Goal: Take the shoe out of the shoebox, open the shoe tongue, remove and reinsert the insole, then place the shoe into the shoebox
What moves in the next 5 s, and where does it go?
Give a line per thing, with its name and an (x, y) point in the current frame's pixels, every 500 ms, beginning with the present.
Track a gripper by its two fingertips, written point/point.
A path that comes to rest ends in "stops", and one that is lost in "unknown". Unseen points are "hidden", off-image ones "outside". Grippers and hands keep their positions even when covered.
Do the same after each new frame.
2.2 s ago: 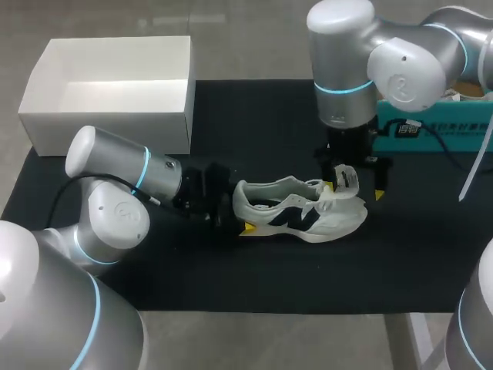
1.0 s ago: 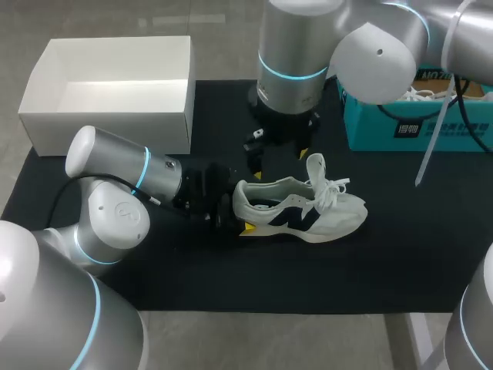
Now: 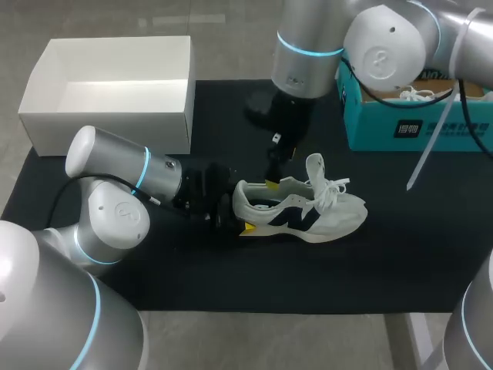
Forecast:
robot's right gripper: (273, 190)/(286, 163) (284, 188)/(291, 171) (284, 177)/(284, 177) (287, 190)/(287, 190) (286, 189)/(286, 189) (286, 193)/(286, 193) (287, 196)/(287, 196) (285, 217)/(285, 217) (290, 209)/(290, 209) stops

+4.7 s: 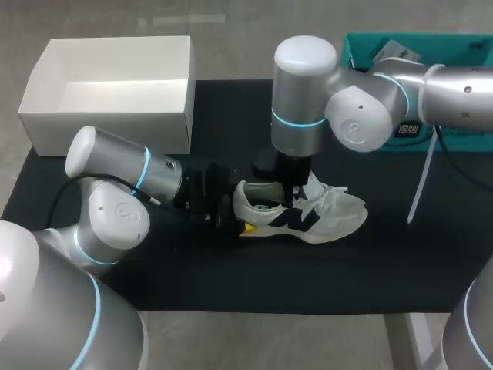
black insole: (297, 213) (297, 213) (297, 213) (297, 213) (297, 214) (298, 214) (299, 214) (299, 208) (298, 199) (292, 181) (282, 157)
robot's right gripper: (291, 213)/(291, 213) (290, 213)/(290, 213) (289, 218)/(289, 218) (289, 218)/(291, 208) (287, 222)/(288, 212) (285, 224)/(287, 215) (289, 219)/(290, 219) (292, 220)/(292, 219) (299, 202)/(300, 201) (287, 181)/(287, 180) (272, 155)/(272, 154)

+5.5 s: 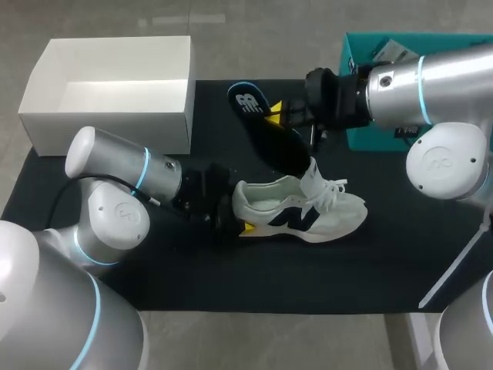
black insole: (272, 133) (274, 133) (276, 131) (273, 121) (270, 111) (273, 112) (280, 107) (290, 129) (292, 158) (296, 176) (311, 171)
robot's right gripper: (267, 123)/(267, 121) (273, 121)/(274, 120) (273, 121)/(274, 120) (273, 109)/(273, 107) (272, 104)/(272, 103) (275, 105)/(275, 104) (280, 97)/(280, 96) (292, 113)/(293, 112) (299, 136)/(299, 136) (298, 163)/(299, 163) (319, 155)/(319, 154)

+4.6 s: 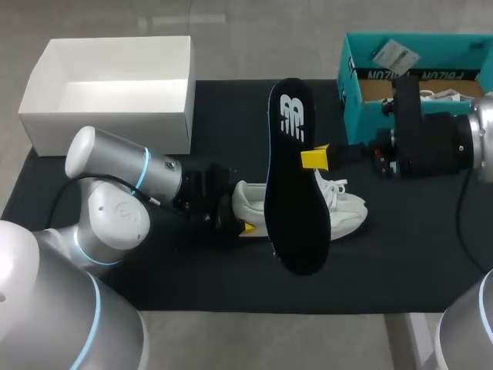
black insole: (297, 179) (314, 170) stops
robot's left gripper: (249, 203)/(254, 229) (249, 203)/(254, 229) (249, 203)/(254, 229) (248, 202)/(253, 229) (248, 196)/(251, 226) (240, 187)/(240, 219) (233, 184)/(233, 216) (233, 183)/(234, 215) (227, 179)/(228, 211) (239, 169)/(238, 201) (245, 169)/(244, 201)
robot's right gripper: (301, 164)/(302, 164) (319, 154)/(319, 154) stops

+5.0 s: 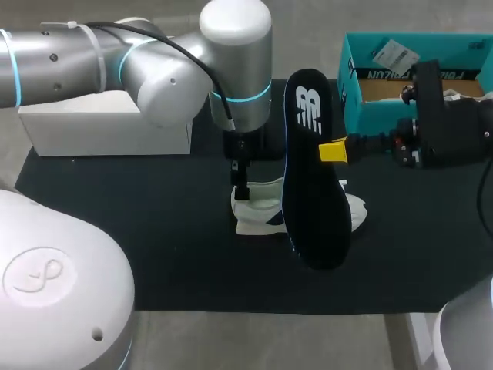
white sneaker: (299, 209) (299, 209) (299, 209) (299, 209) (299, 209) (299, 209) (299, 209) (294, 203) (280, 187) (268, 171) (271, 175)
robot's left gripper: (245, 169)/(244, 201) (250, 168)/(249, 200) (250, 168)/(249, 201) (269, 163)/(268, 194) (283, 170)/(281, 193) (294, 185)/(293, 194) (291, 192)/(291, 192) (287, 191)/(287, 192) (282, 173)/(282, 173) (275, 158)/(274, 158) (279, 163)/(278, 163)

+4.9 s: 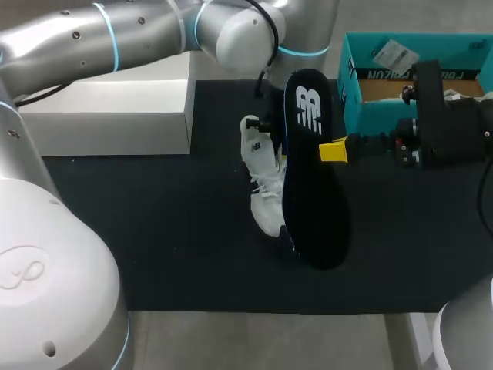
white sneaker: (270, 176) (271, 170) (277, 176) (282, 182) (283, 183) stops
black insole: (315, 171) (315, 171) (315, 171) (315, 171) (315, 171) (315, 171) (320, 164) (342, 128) (365, 91) (369, 75) (384, 55)
robot's left gripper: (277, 164)/(276, 164) (283, 160)/(283, 160) (288, 165)/(287, 164) (290, 168)/(289, 168) (303, 171)/(292, 168) (317, 148)/(280, 149) (330, 113)/(292, 128) (331, 87)/(300, 114) (320, 66)/(299, 101) (318, 68)/(298, 103) (323, 36)/(308, 73)
robot's right gripper: (321, 157)/(321, 157) (321, 157)/(321, 157) (321, 157)/(321, 157) (321, 157)/(321, 157) (321, 157)/(321, 157) (321, 157)/(321, 157) (321, 157)/(321, 157) (348, 115)/(348, 115) (384, 76)/(384, 76) (382, 62)/(382, 62) (411, 32)/(411, 32)

